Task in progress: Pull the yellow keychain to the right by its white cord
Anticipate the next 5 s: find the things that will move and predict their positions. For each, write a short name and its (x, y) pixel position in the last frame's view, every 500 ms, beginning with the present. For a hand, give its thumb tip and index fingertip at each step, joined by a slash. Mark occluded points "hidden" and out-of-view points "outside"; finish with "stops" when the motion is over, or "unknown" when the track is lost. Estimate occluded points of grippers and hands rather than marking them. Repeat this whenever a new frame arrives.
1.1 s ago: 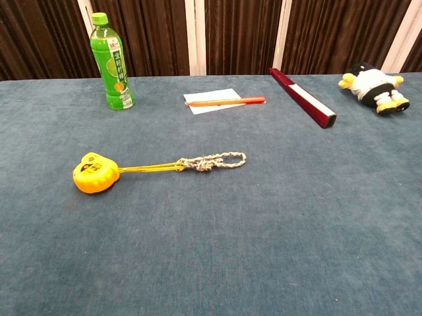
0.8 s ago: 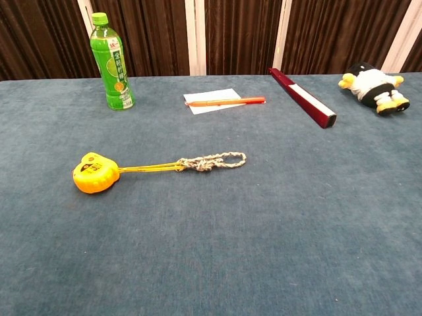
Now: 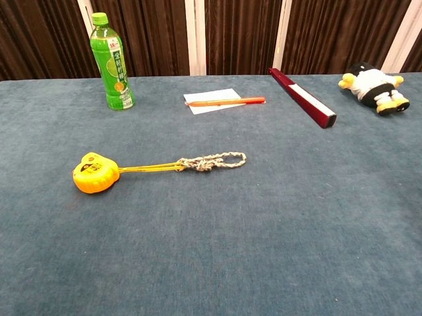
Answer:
yellow tape measure keychain with white cord: (105, 172) (105, 172) (105, 172) (105, 172) (105, 172) (105, 172) (105, 172) (105, 172) (105, 172) (109, 172) (124, 172)
five-fingered robot hand: outside (327, 128)/(315, 92) (266, 142)/(262, 118) (242, 153)/(241, 133) (237, 155)/(240, 142) (234, 158)/(238, 150) (232, 159)/(236, 151) (232, 158)/(235, 152) (231, 157)/(233, 152) (236, 148)/(239, 144) (259, 130)/(262, 125)

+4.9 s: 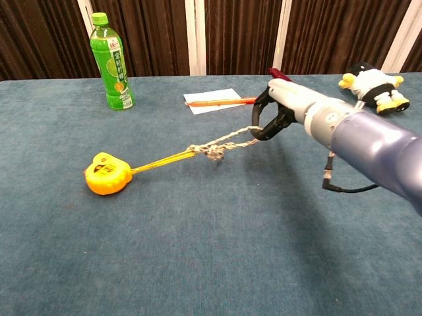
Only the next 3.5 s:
yellow tape measure keychain with white cord: (117, 172) (153, 172) (194, 173) (243, 170) (290, 164) (333, 150) (351, 145) (352, 146)
five-fingered robot hand: (253, 132)/(255, 128) (285, 118)/(288, 115) (315, 111)/(319, 107) (352, 94)/(356, 90) (391, 77)/(395, 73) outside outside outside

